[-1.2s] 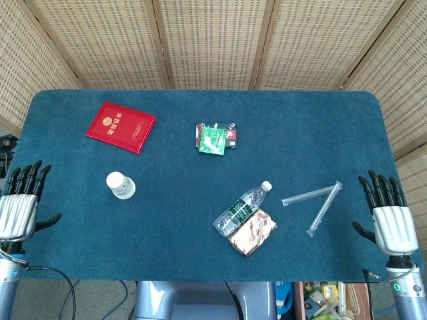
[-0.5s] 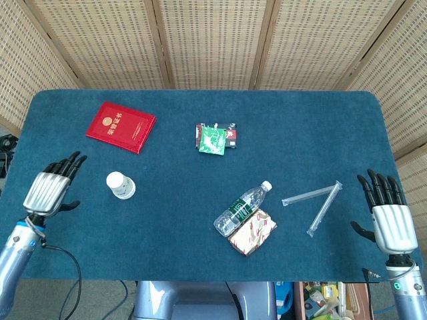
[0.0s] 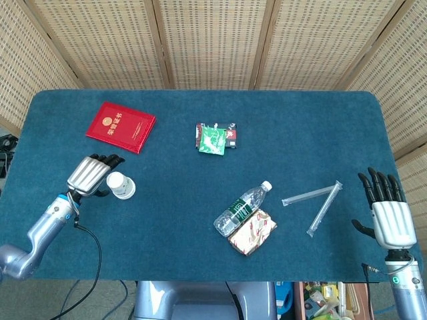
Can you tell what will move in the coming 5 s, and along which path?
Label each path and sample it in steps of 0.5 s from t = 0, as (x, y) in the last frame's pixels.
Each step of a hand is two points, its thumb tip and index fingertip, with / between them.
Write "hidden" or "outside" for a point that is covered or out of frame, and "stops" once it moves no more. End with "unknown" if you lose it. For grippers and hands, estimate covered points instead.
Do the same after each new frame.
stack of white paper cups: (121, 185) (121, 184) (127, 178) (161, 169) (205, 169) (223, 173) (225, 178) (225, 178) (224, 178) (224, 180) (214, 172)
single white paper cup: (122, 187) (122, 185) (130, 179) (164, 170) (209, 170) (226, 174) (229, 179) (228, 179) (228, 180) (229, 182) (238, 181)
left robot hand: (109, 192)/(124, 160) (112, 190)/(123, 166) (119, 185)/(123, 163) (151, 176)/(149, 154) (193, 175)/(192, 153) (211, 178)/(210, 156) (215, 183)/(213, 160) (216, 184)/(213, 161) (216, 185)/(213, 162) (216, 186)/(214, 163) (205, 179)/(203, 157)
right robot hand: (352, 221)/(359, 173) (352, 220)/(358, 173) (348, 218)/(353, 172) (330, 209)/(326, 171) (295, 198)/(280, 174) (259, 194)/(242, 178) (238, 192)/(226, 180) (238, 191)/(227, 180) (238, 191)/(228, 182) (239, 192)/(229, 184) (250, 192)/(240, 184)

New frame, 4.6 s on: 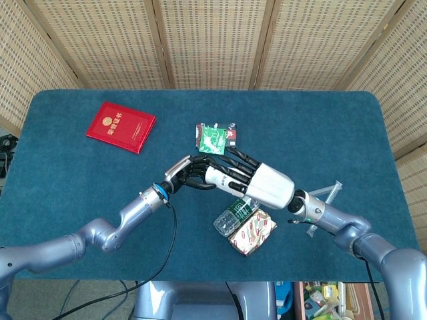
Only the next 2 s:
stack of white paper cups: (224, 180) (211, 170) (186, 161) (145, 162) (124, 168)
single white paper cup: (229, 182) (240, 180) (256, 177) (271, 175) hidden
left robot hand: (216, 186)/(214, 163) (202, 177)/(200, 155) (176, 168)/(175, 147) (136, 168)/(136, 146) (115, 175)/(118, 153)
right robot hand: (239, 193)/(229, 185) (252, 192)/(243, 184) (267, 189)/(258, 182) (277, 185)/(268, 177) (276, 183)/(266, 175)

